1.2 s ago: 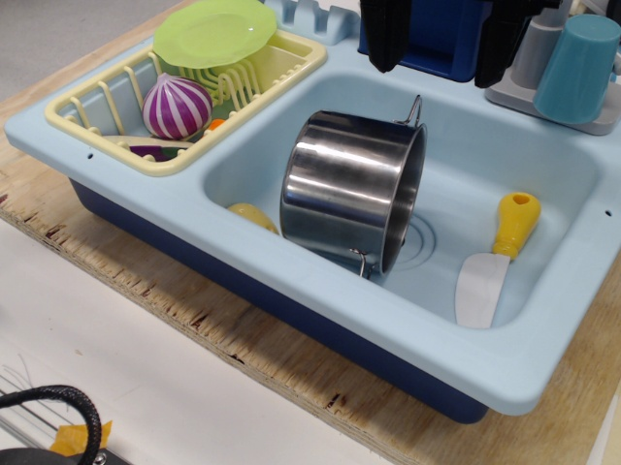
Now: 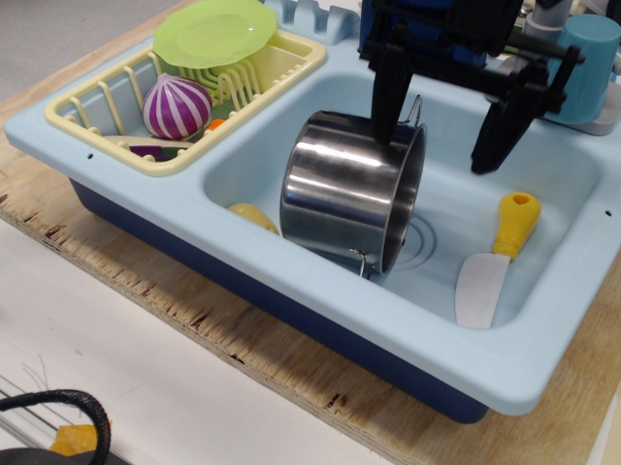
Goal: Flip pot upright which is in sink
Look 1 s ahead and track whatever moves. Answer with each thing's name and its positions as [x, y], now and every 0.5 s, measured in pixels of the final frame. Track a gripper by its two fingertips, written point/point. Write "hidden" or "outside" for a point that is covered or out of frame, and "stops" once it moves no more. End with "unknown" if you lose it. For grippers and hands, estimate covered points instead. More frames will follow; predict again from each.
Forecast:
stainless steel pot: [353, 191] [366, 174] [382, 154]
black robot gripper: [383, 142]/[479, 171] [344, 158]/[434, 184] [322, 149]/[407, 174]

